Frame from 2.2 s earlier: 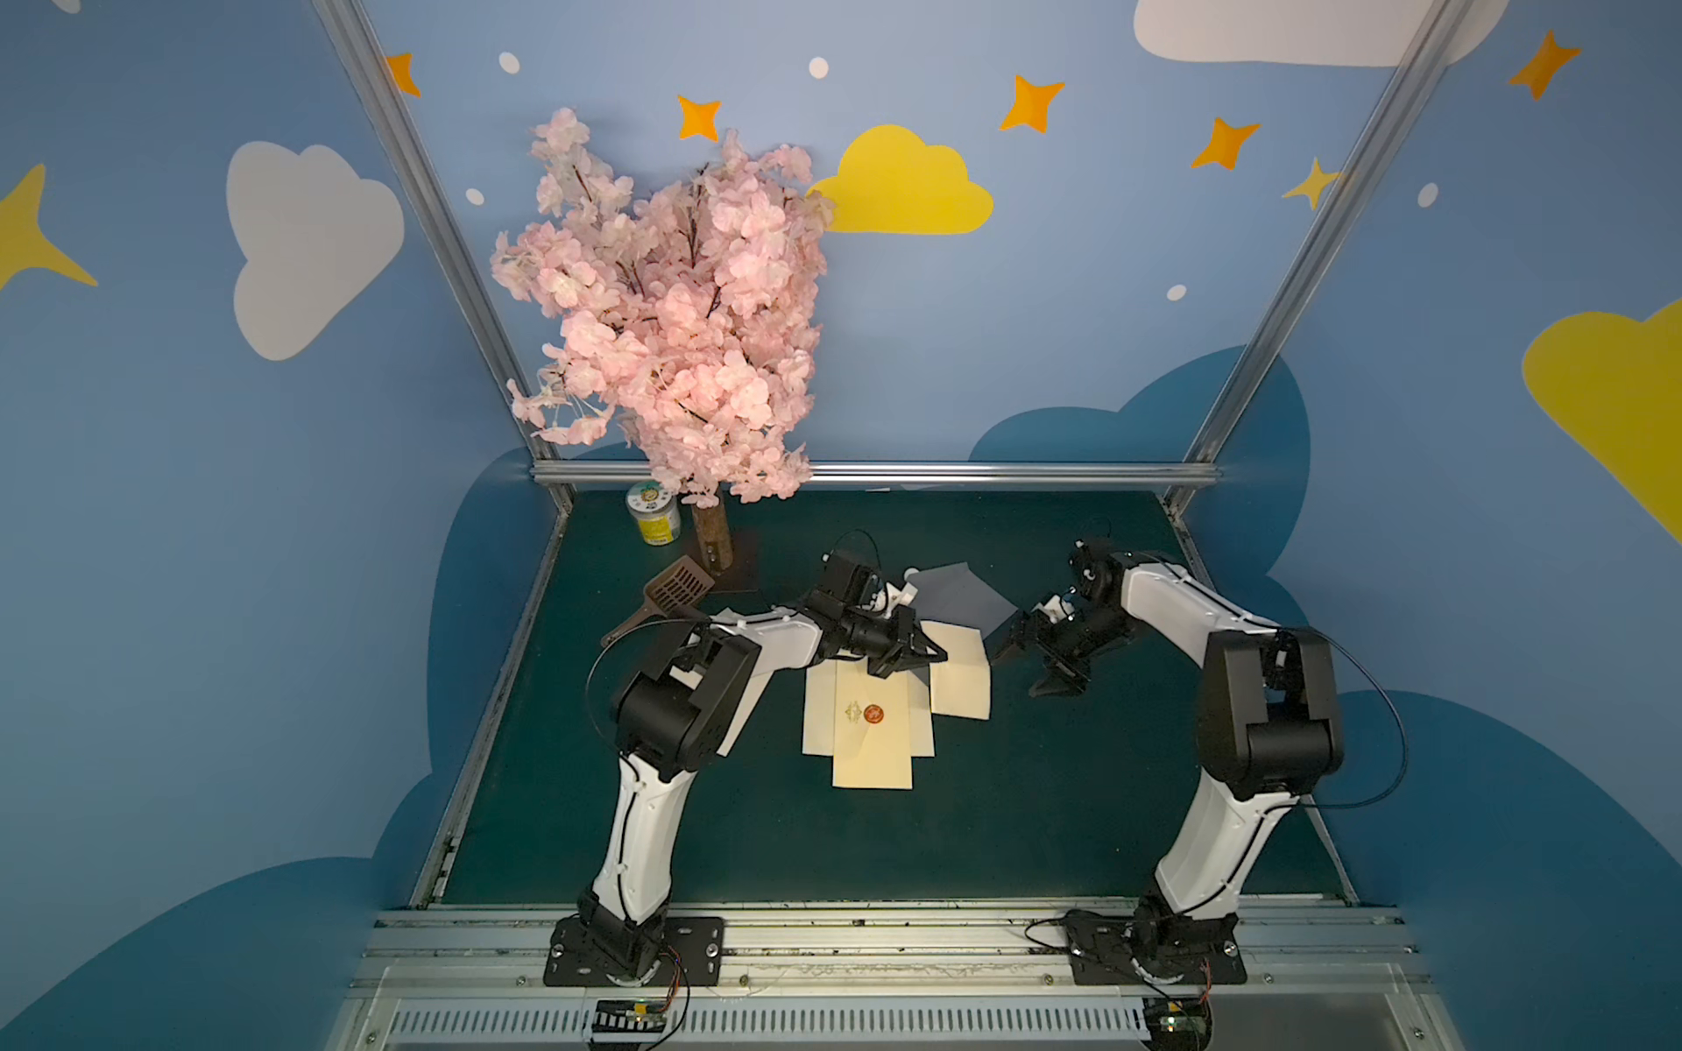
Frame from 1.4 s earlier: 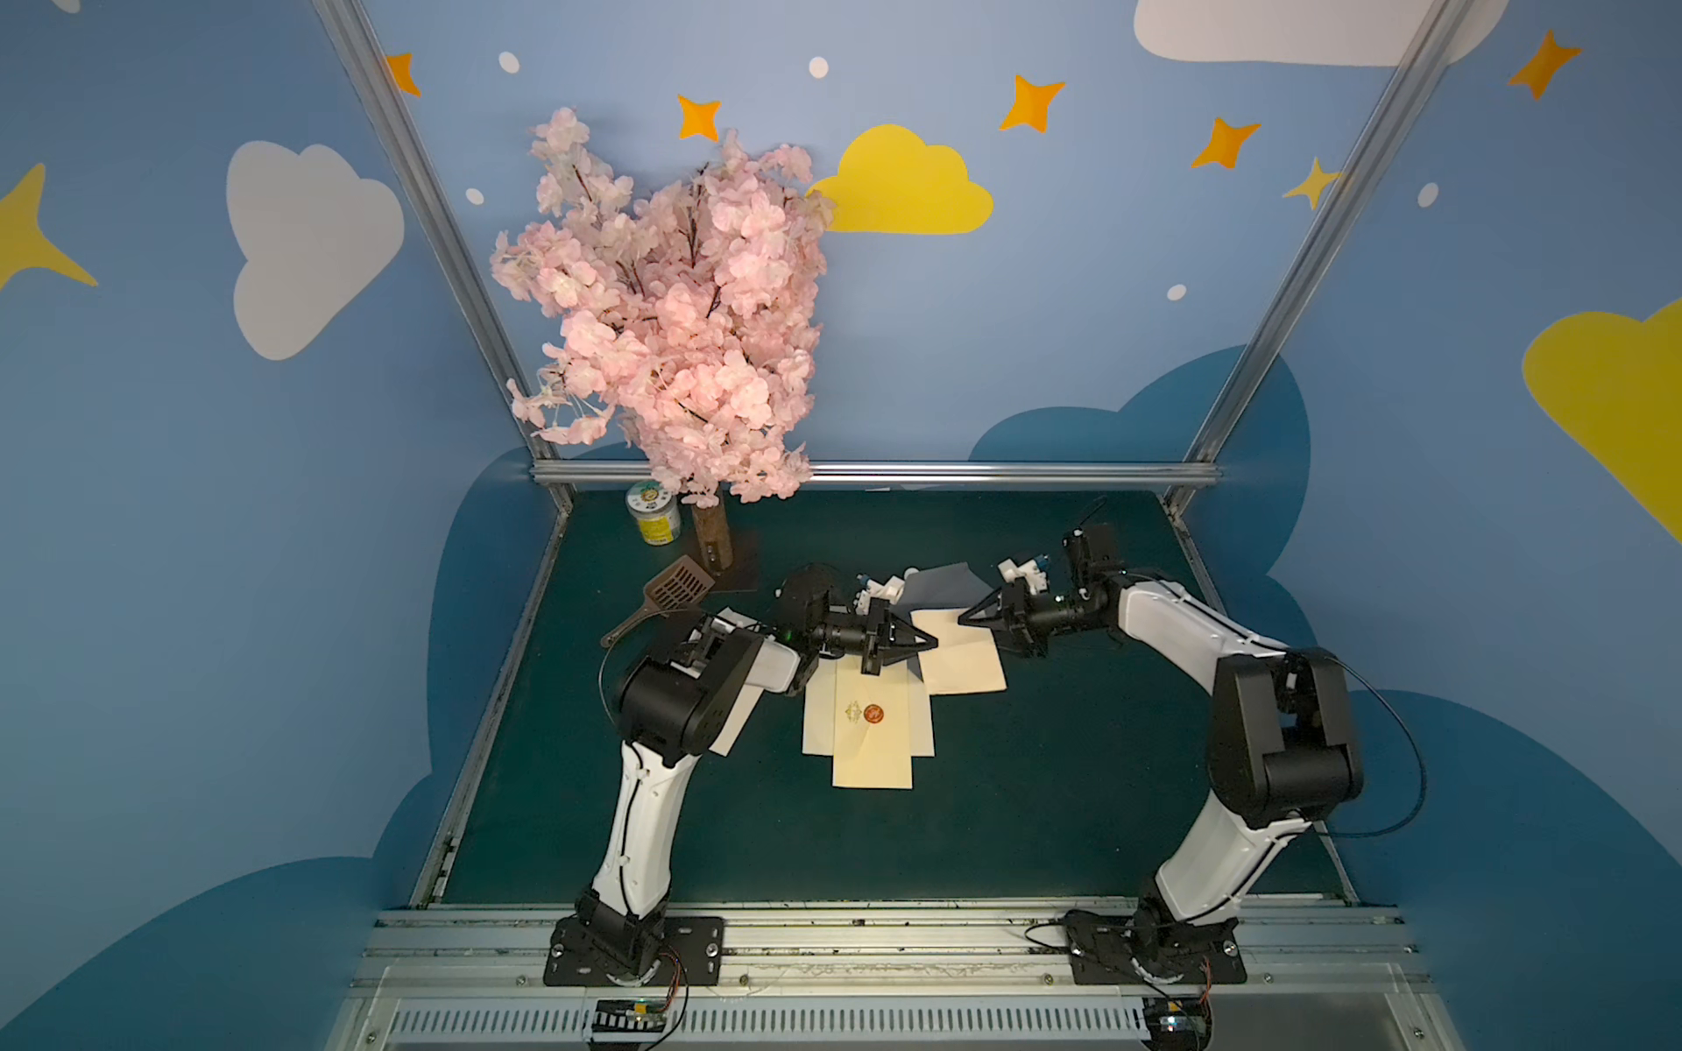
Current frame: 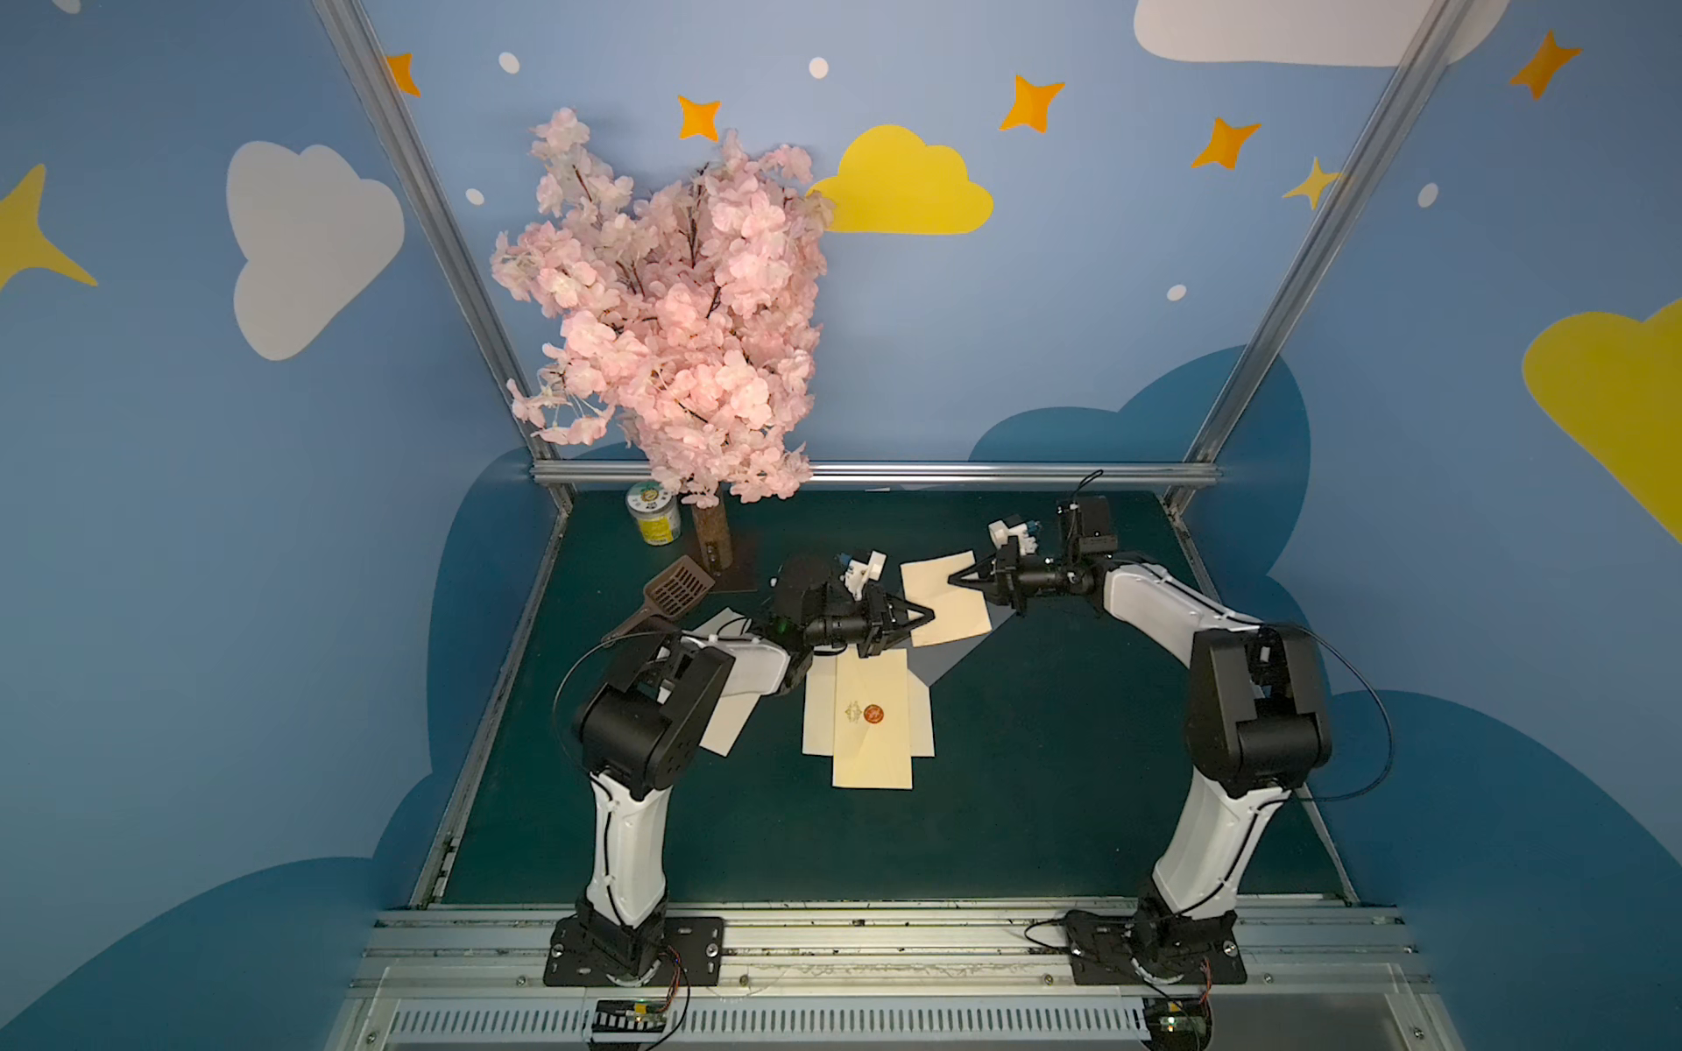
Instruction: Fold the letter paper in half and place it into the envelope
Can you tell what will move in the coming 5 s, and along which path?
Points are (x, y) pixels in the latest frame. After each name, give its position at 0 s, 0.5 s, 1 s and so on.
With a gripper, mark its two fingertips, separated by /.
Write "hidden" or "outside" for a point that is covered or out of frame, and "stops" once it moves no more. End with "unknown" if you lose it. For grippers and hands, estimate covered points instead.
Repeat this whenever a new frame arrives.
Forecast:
cream letter paper: (946, 599) (943, 595) (939, 597) (925, 607) (949, 638) (942, 628) (938, 632) (938, 640) (952, 642) (966, 634) (971, 636)
robot's left gripper: (931, 618)/(932, 616) (933, 619)/(934, 618) (927, 618)/(927, 618) (915, 611)/(915, 611) (936, 648)/(936, 649) (944, 652)/(944, 652) (937, 641)/(937, 641) (914, 655)/(914, 655) (948, 666)/(948, 667) (950, 659)/(952, 662) (888, 611)/(941, 658)
robot's right gripper: (953, 580)/(953, 580) (952, 571)/(952, 571) (952, 562)/(974, 599) (963, 596)/(993, 641) (948, 580)/(971, 631) (932, 594)/(948, 633) (937, 610)/(944, 627) (940, 604)/(962, 653) (928, 599)/(949, 650) (939, 622)/(945, 637) (967, 627)/(967, 627)

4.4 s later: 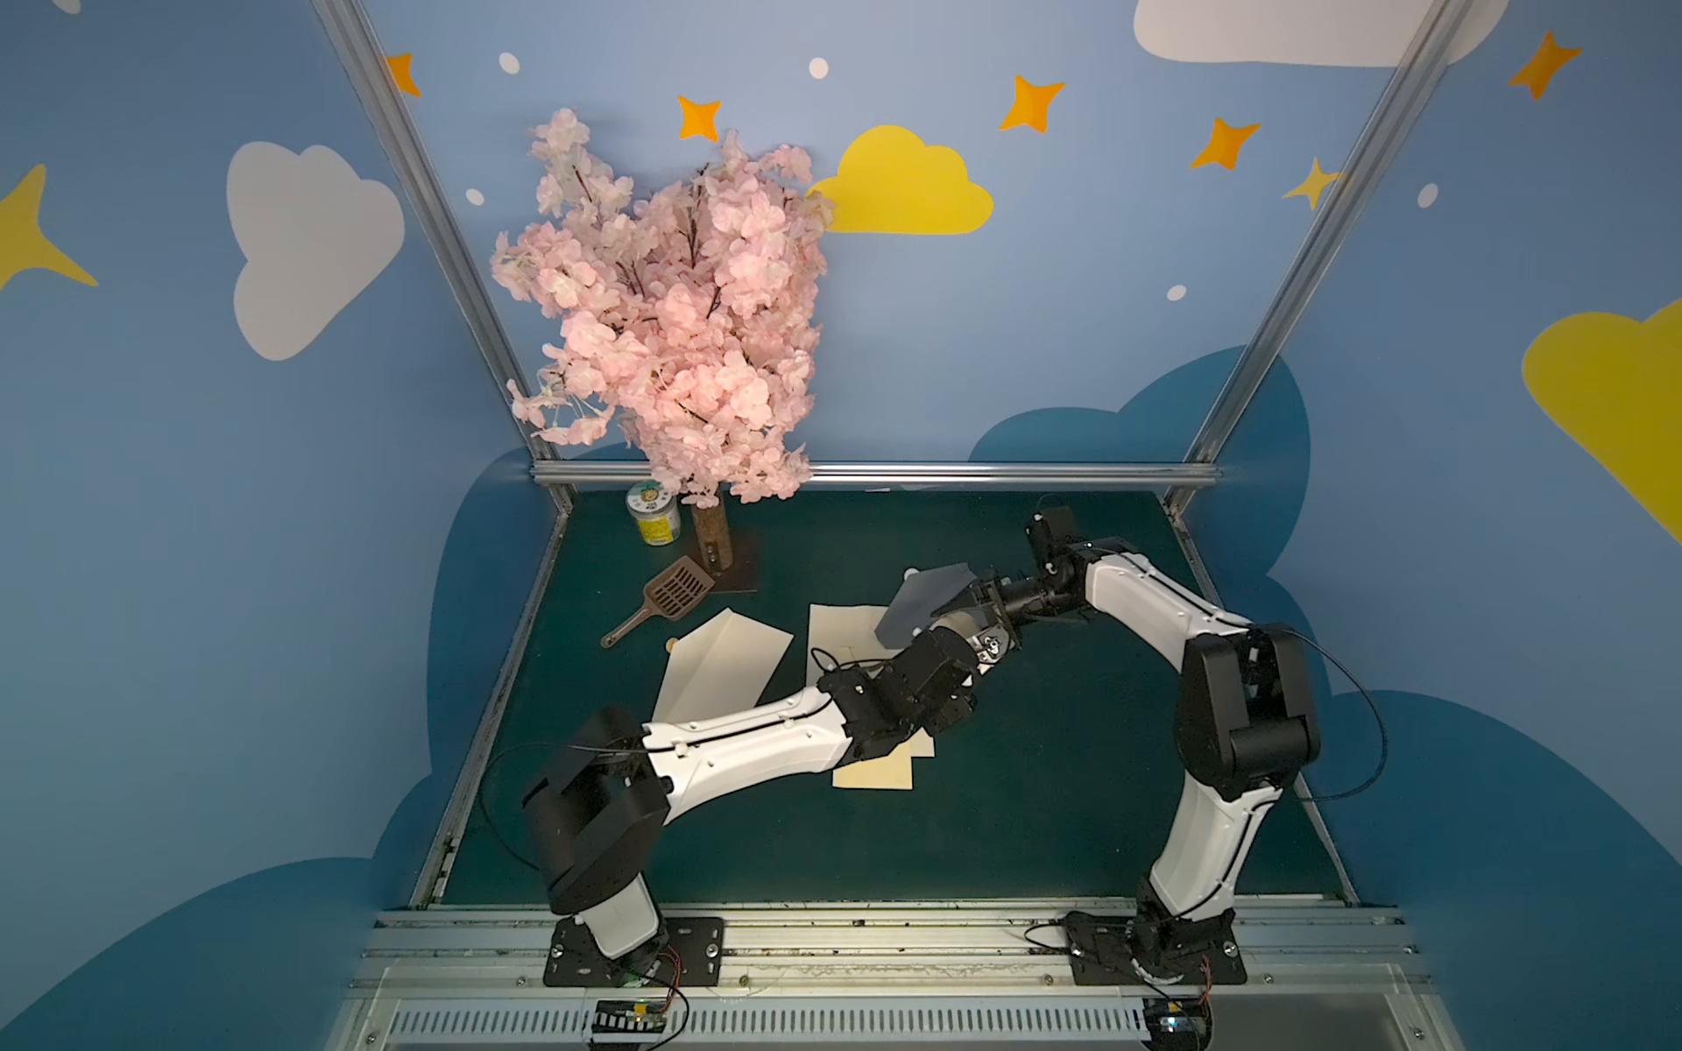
robot's left gripper: (952, 664)/(952, 664) (905, 619)/(954, 669) (866, 607)/(923, 637) (899, 620)/(941, 630) (912, 617)/(939, 614) (921, 610)/(926, 609) (915, 606)/(918, 605) (908, 602)/(910, 600) (908, 596)/(908, 596) (904, 601)/(908, 591) (911, 620)/(917, 605)
robot's right gripper: (934, 617)/(945, 642) (963, 629)/(963, 629) (972, 623)/(972, 623) (949, 617)/(949, 617) (926, 617)/(926, 617) (919, 615)/(919, 615) (918, 612)/(918, 612) (916, 614)/(916, 614) (917, 612)/(918, 615) (928, 612)/(928, 612) (935, 585)/(935, 585)

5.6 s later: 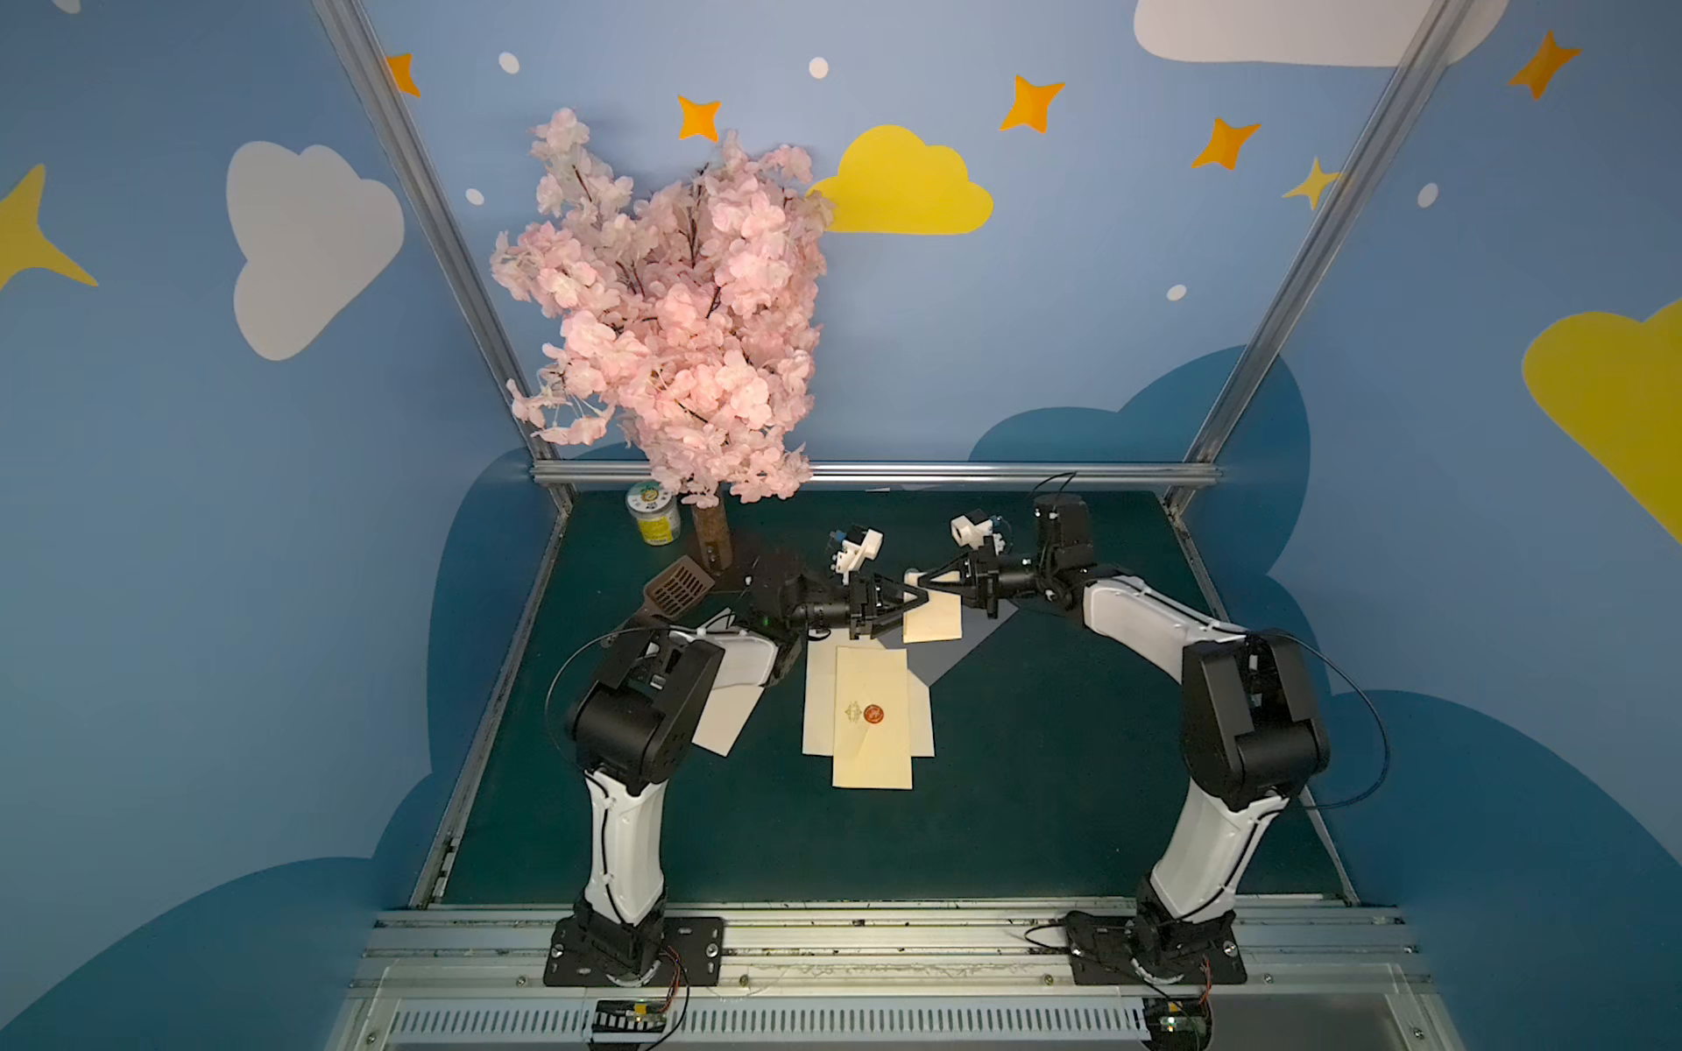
cream letter paper: (933, 607) (914, 591) (892, 577) (879, 575) (888, 583) (898, 595) (903, 612) (900, 615) (894, 607) (883, 594) (886, 612)
robot's left gripper: (922, 608)/(926, 597) (923, 600)/(923, 600) (882, 562)/(882, 562) (875, 566)/(875, 566) (852, 597)/(879, 566) (856, 598)/(878, 576) (874, 600)/(884, 583) (885, 596)/(887, 591) (884, 594)/(884, 594) (869, 571)/(869, 571) (856, 593)/(856, 593)
robot's right gripper: (920, 585)/(920, 585) (918, 562)/(926, 599) (907, 573)/(909, 610) (882, 577)/(882, 584) (901, 587)/(901, 587) (903, 601)/(903, 601) (909, 630)/(909, 630) (901, 635)/(901, 635) (889, 628)/(912, 656) (887, 616)/(905, 653) (881, 578)/(890, 610)

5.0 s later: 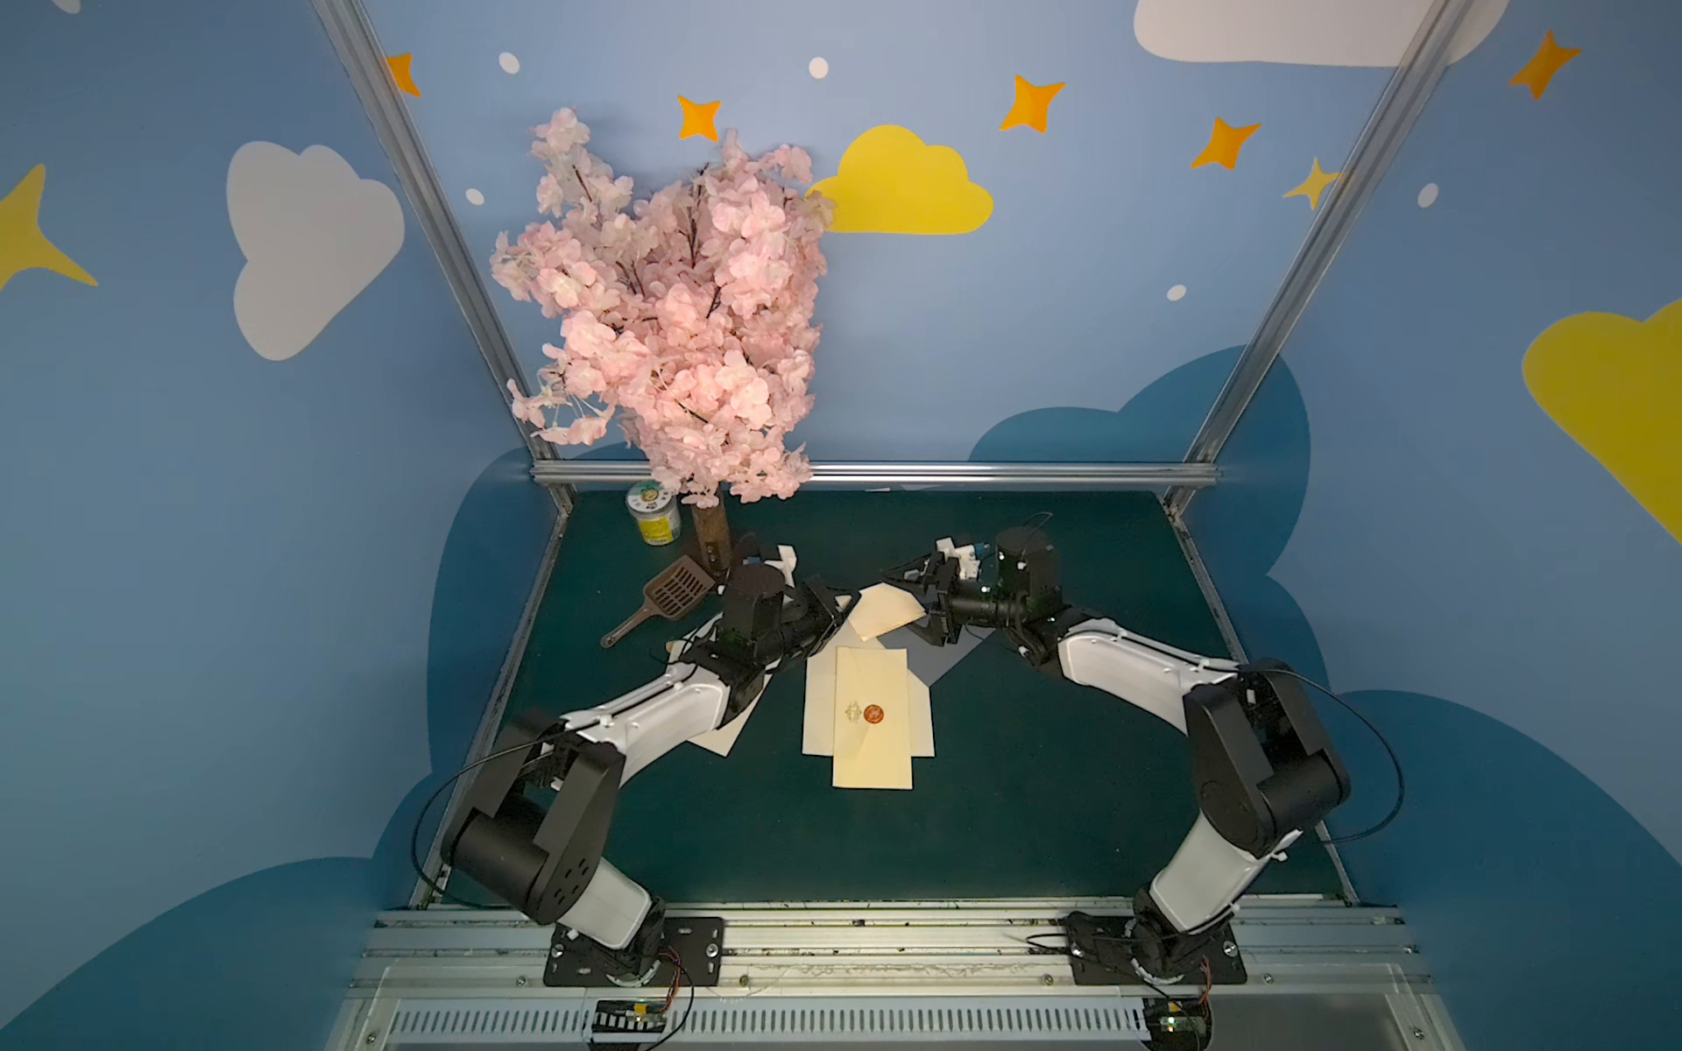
cream letter paper: (886, 612) (875, 602) (878, 605) (880, 609) (885, 614) (886, 615) (894, 616) (911, 620) (962, 633) (994, 655) (1006, 661)
robot's left gripper: (856, 593)/(856, 593) (846, 591)/(850, 587) (863, 596)/(866, 592) (870, 600)/(870, 600) (870, 606)/(870, 606) (869, 606)/(869, 606) (876, 604)/(876, 604) (872, 599)/(902, 572) (880, 571)/(926, 569) (908, 585)/(941, 589) (891, 583)/(940, 590)
robot's right gripper: (881, 578)/(890, 610) (868, 599)/(868, 599) (876, 606)/(876, 606) (881, 607)/(885, 617) (886, 605)/(887, 610) (885, 609)/(885, 610) (884, 613)/(884, 613) (910, 616)/(910, 616) (961, 634)/(961, 634) (993, 664)/(993, 664) (1006, 661)/(1006, 661)

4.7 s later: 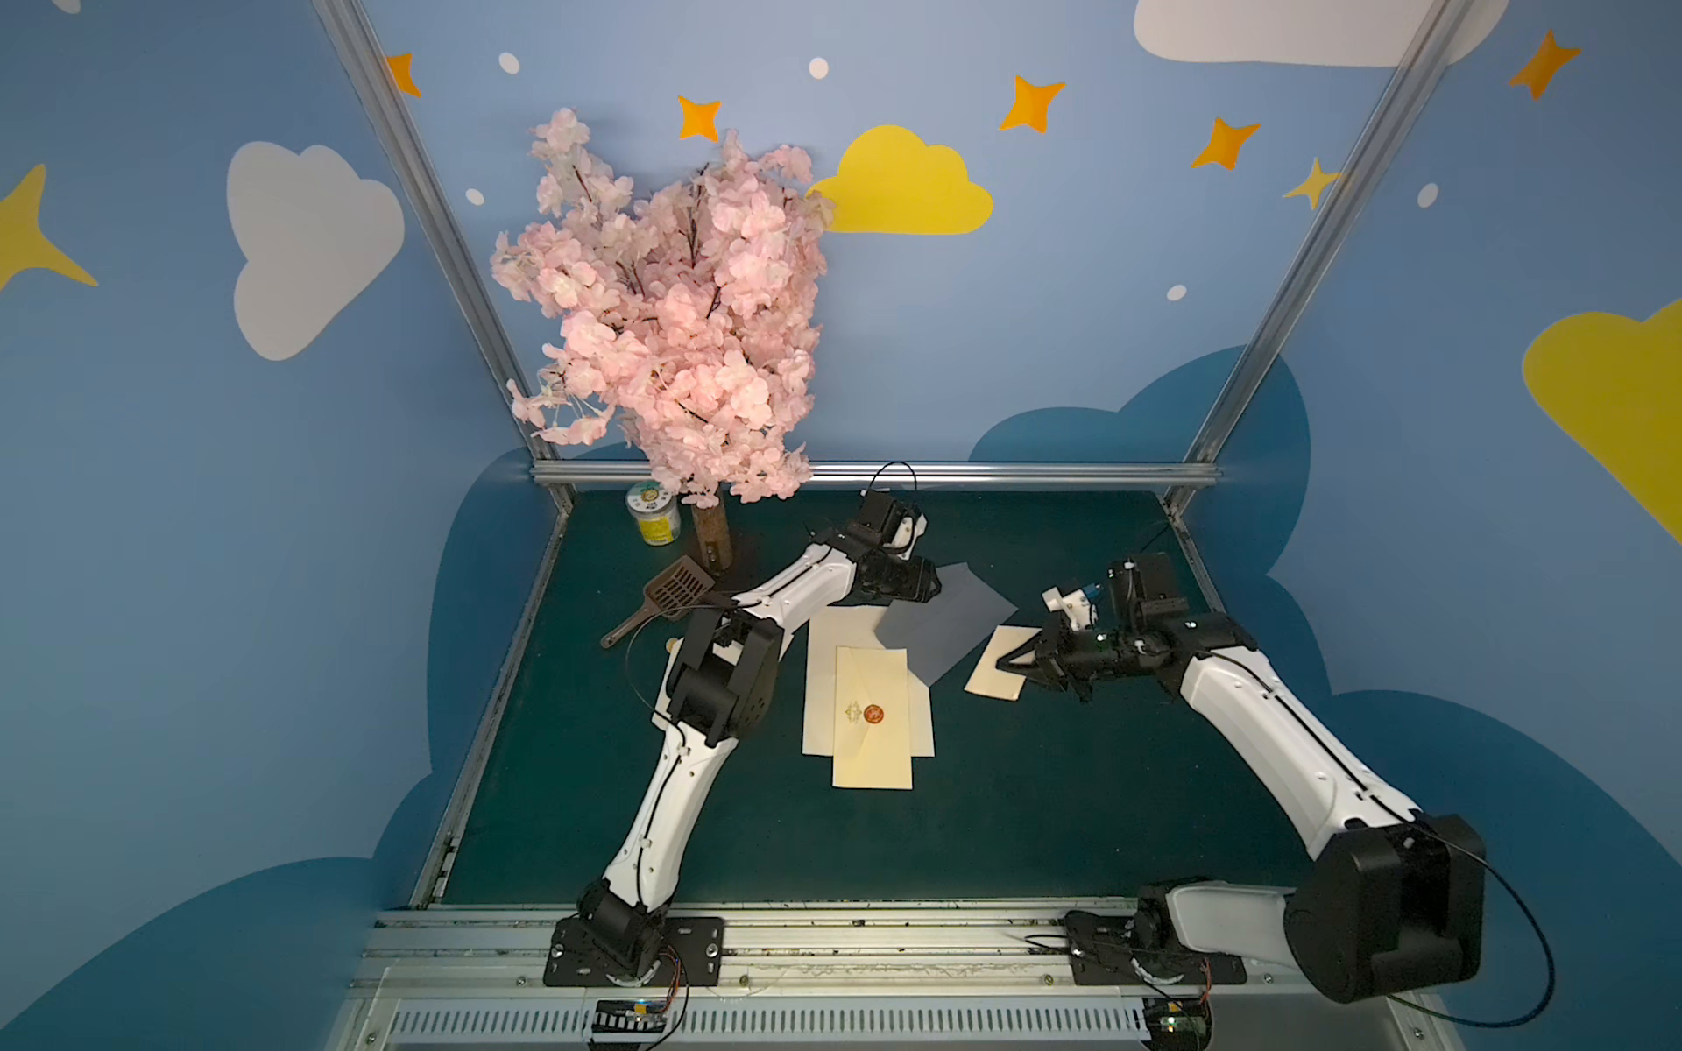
grey envelope: (946, 623) (946, 623) (946, 623) (946, 623) (949, 629) (949, 645) (957, 673) (971, 685) stops
cream envelope with wax seal: (873, 717) (873, 717) (873, 717) (873, 717) (871, 734) (866, 777) (865, 794) stops
robot's left gripper: (910, 584)/(939, 587) (886, 584)/(934, 591) (898, 578)/(932, 583) (908, 583)/(927, 585) (919, 593)/(919, 593) (935, 590)/(935, 590) (941, 631)/(941, 631) (955, 647)/(955, 647) (964, 650)/(964, 650) stops
robot's right gripper: (1001, 663)/(1001, 663) (1007, 661)/(1007, 661) (1009, 659)/(1009, 659) (1012, 658)/(1012, 658) (1017, 657)/(1017, 657) (1016, 645)/(1016, 645) (993, 665)/(993, 665) (972, 651)/(972, 651) stops

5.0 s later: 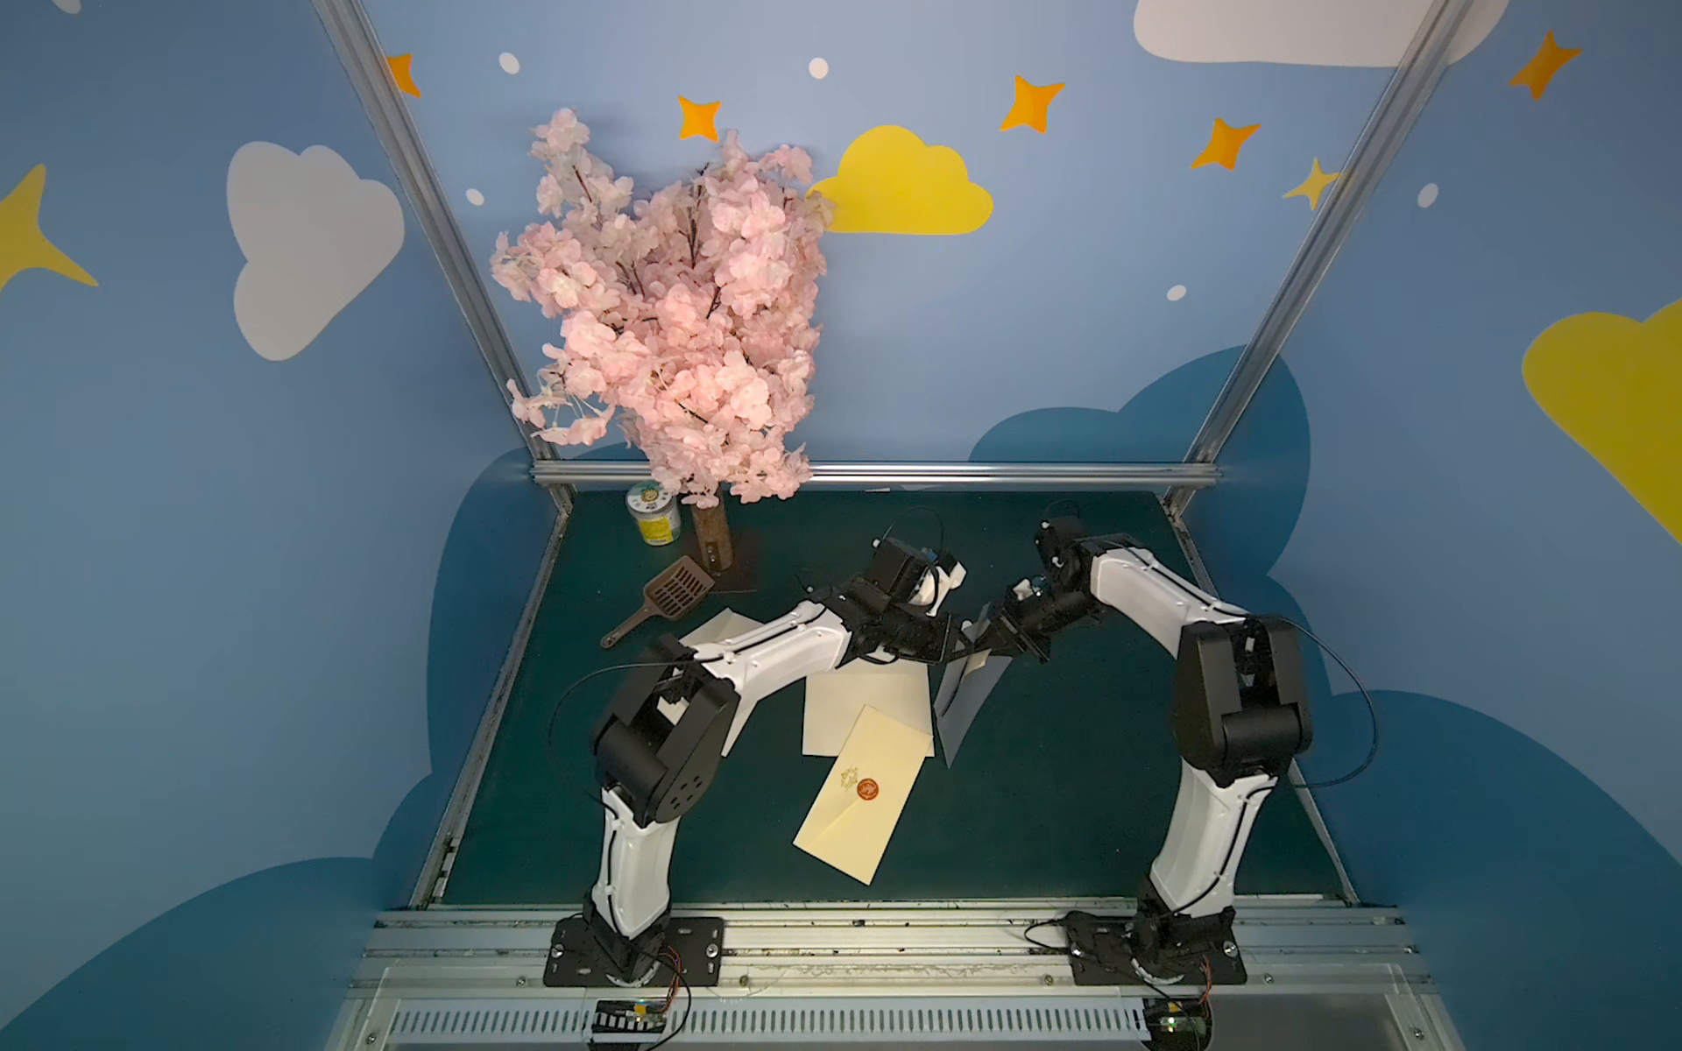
robot's left gripper: (972, 648)/(972, 648) (973, 649)/(974, 649) (971, 652)/(971, 652) (972, 647)/(973, 647) (973, 643)/(973, 643) (966, 643)/(967, 643) (965, 643)/(965, 643) (966, 642)/(966, 642) (965, 642)/(965, 642) (957, 634)/(957, 634) (938, 661)/(953, 655)
robot's right gripper: (971, 652)/(971, 652) (965, 657)/(965, 657) (962, 672)/(962, 672) (964, 668)/(978, 680) (968, 660)/(997, 684) (968, 655)/(1012, 687) (969, 659)/(1014, 688) (978, 650)/(1023, 679) (979, 647)/(1023, 674) (992, 616)/(1036, 645) (999, 638)/(1036, 660)

